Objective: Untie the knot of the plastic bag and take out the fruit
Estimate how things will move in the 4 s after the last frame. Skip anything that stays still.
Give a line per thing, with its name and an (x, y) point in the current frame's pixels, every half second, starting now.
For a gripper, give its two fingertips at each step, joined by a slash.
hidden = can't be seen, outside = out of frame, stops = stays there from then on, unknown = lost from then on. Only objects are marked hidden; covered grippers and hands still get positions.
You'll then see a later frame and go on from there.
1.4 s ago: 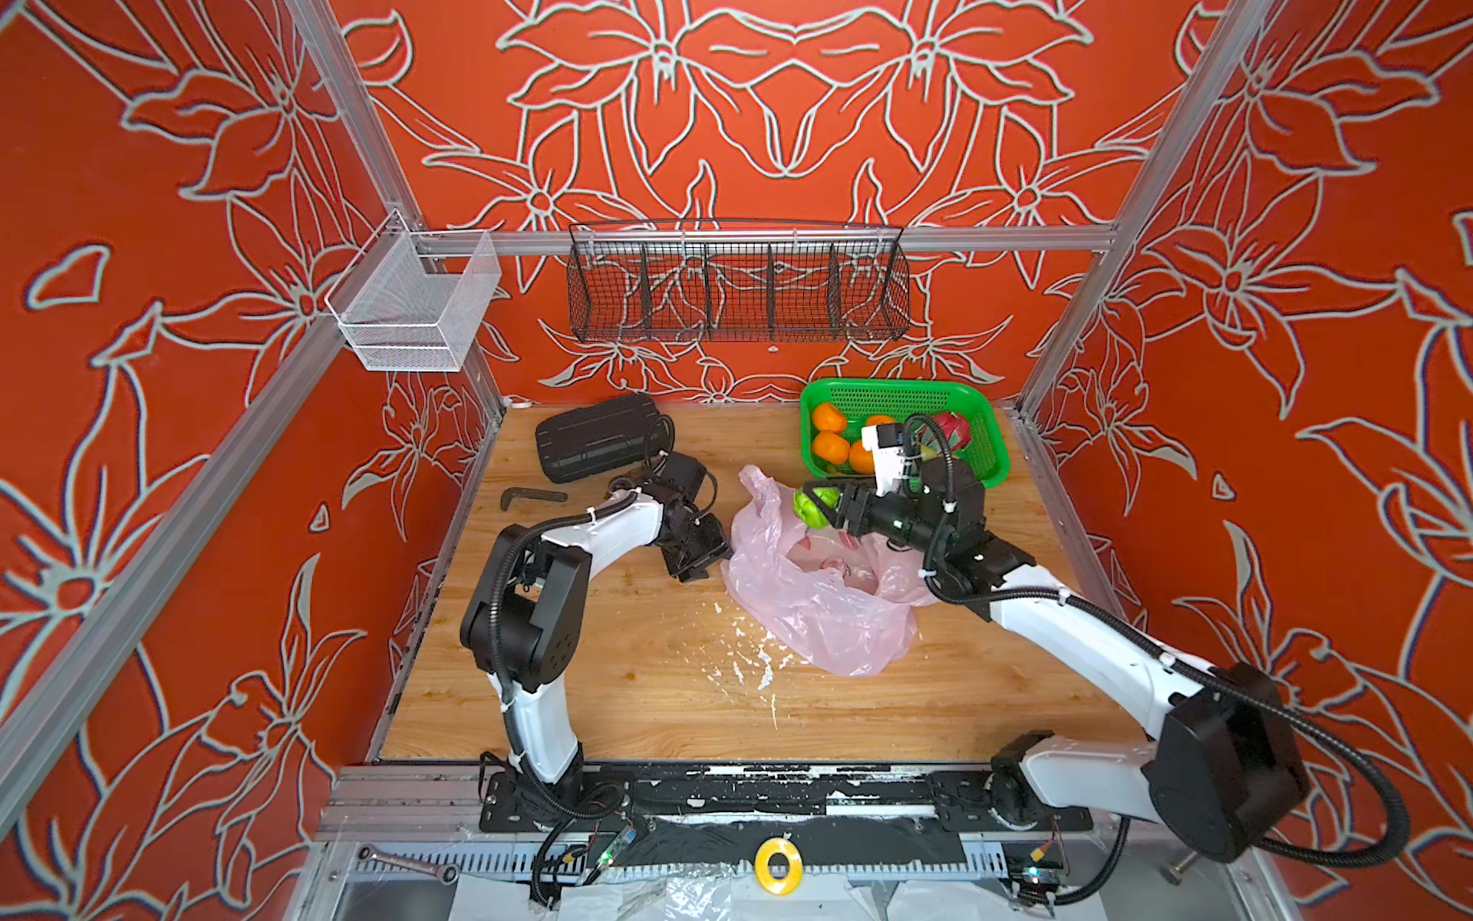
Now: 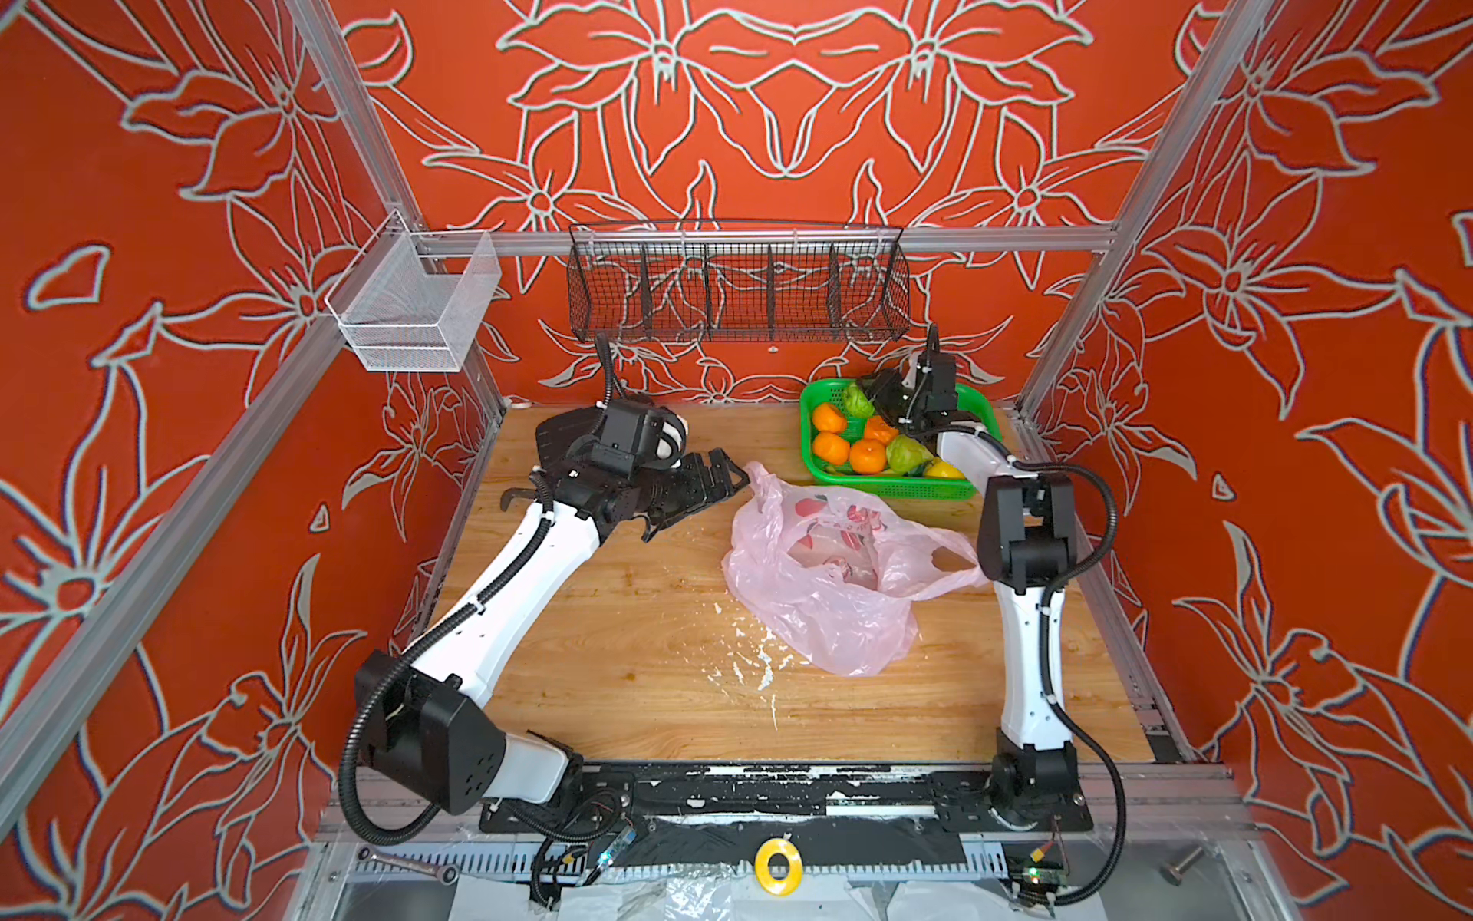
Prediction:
left gripper: (746, 474)/(743, 484) (777, 458)/(773, 471) (779, 452)/(777, 467) (742, 469)/(741, 490) (697, 491)/(697, 519) (651, 513)/(654, 548) (644, 517)/(646, 554) (637, 547)/(637, 584) (632, 551)/(633, 588)
right gripper: (861, 382)/(870, 410) (855, 392)/(874, 418) (874, 390)/(893, 419) (893, 433)/(908, 463) (910, 488)/(921, 518) (928, 543)/(934, 573) stops

